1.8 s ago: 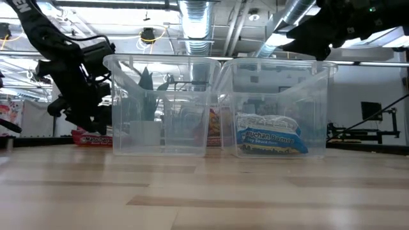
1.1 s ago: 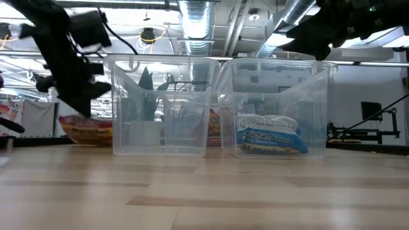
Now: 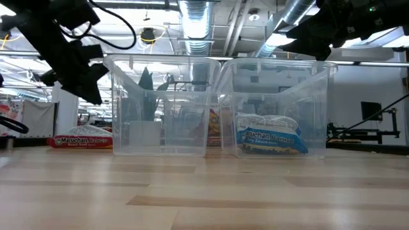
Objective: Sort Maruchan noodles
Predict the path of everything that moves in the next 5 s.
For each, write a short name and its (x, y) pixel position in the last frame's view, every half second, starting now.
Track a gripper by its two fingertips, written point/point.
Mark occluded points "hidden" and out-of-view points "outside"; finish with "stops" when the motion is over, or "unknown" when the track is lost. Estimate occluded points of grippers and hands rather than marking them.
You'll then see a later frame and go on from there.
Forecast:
red roast beef ramen packet: (81, 137) (80, 137) (79, 137) (78, 137) (96, 104) (115, 70) (153, 56) (189, 68) (192, 111) (190, 130) (190, 130)
robot's left gripper: (99, 101)/(102, 102) (101, 122)/(108, 124) (97, 132)/(104, 134) (87, 141)/(87, 141) (106, 103)/(106, 103) (120, 64)/(120, 64) (164, 28)/(164, 28) (196, 63)/(196, 63) (192, 60)/(197, 61) (170, 37)/(174, 35) (144, 31)/(144, 25)
robot's right gripper: (286, 36)/(283, 49) (286, 37)/(283, 50) (283, 47)/(280, 58) (283, 45)/(280, 57) (283, 45)/(280, 57) (283, 45)/(280, 57) (283, 44)/(280, 56) (283, 44)/(280, 56) (283, 44)/(280, 56) (283, 46)/(280, 58) (282, 42)/(279, 54)

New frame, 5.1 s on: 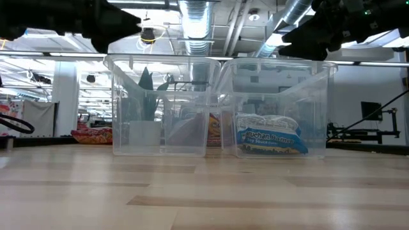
blue soy sauce ramen packet: hidden hidden hidden hidden hidden hidden (398, 84) (401, 99) (405, 118) (406, 133) (405, 150)
robot's left gripper: (141, 26)/(141, 20) (140, 16)/(137, 8) (140, 18)/(137, 10) (140, 19)/(137, 11) stops
robot's right gripper: (281, 41)/(279, 53) (281, 15)/(277, 36) outside/(402, 41) outside outside outside outside (356, 74)/(356, 75) outside outside outside

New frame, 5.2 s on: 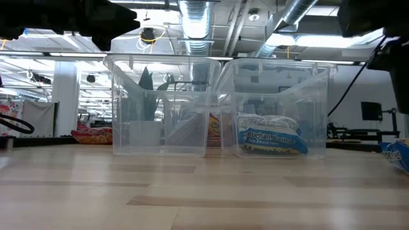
blue soy sauce ramen packet: (404, 157) (404, 157) (404, 156) (394, 157) (384, 157) (378, 158) (379, 158) (381, 158) (370, 138) (296, 36) (267, 42)
robot's right gripper: outside/(408, 111) outside outside outside outside (379, 49)/(372, 55) outside outside outside outside (271, 7)/(271, 8)

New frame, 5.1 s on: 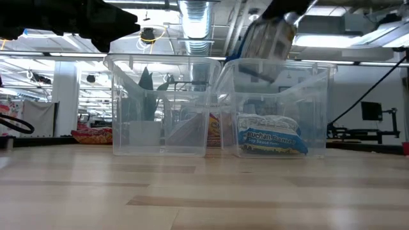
blue soy sauce ramen packet: (263, 48) (262, 114) (267, 125) stops
robot's left gripper: (140, 26)/(138, 19) (140, 26)/(138, 19) (140, 32)/(139, 26) (140, 32)/(139, 26) (140, 32)/(139, 26) (140, 31)/(139, 26) (126, 65)/(133, 63) (107, 113)/(115, 113) (105, 126)/(113, 127) (103, 129)/(109, 130) (102, 132)/(102, 132)
robot's right gripper: (265, 19)/(266, 20) (253, 55)/(257, 56) (291, 63)/(294, 62) (311, 47)/(313, 51) (294, 7)/(285, 20) (283, 29)/(277, 41) (283, 31)/(277, 43) (283, 33)/(278, 45) (284, 34)/(278, 47) stops

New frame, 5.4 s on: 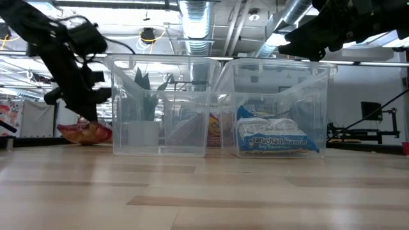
red and orange ramen packet: (86, 133) (83, 135) (81, 136) (78, 138) (78, 138) (76, 134) (72, 128) (115, 91) (169, 46) (184, 56) (190, 79)
robot's left gripper: (96, 120)/(96, 120) (107, 86)/(107, 86) (118, 46)/(118, 46) (95, 90)/(95, 89) (91, 114)/(84, 114) (86, 132)/(78, 138) (75, 129)/(75, 129) (93, 86)/(93, 86) (162, 36)/(162, 36) (192, 62)/(192, 62) (195, 71)/(200, 71)

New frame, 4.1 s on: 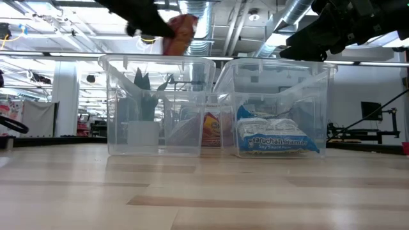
red and orange ramen packet: (180, 37) (185, 60) (191, 84) (196, 107) stops
robot's left gripper: (173, 36)/(173, 36) (194, 68)/(194, 68) (194, 66)/(200, 65) (182, 27)/(188, 19) (153, 13)/outside (151, 11)/outside (151, 15)/(147, 0) stops
robot's right gripper: (286, 43)/(280, 55) (285, 43)/(280, 55) (285, 44)/(280, 56) (285, 44)/(280, 55) (285, 43)/(280, 55) (285, 18)/(278, 36) outside outside outside outside outside

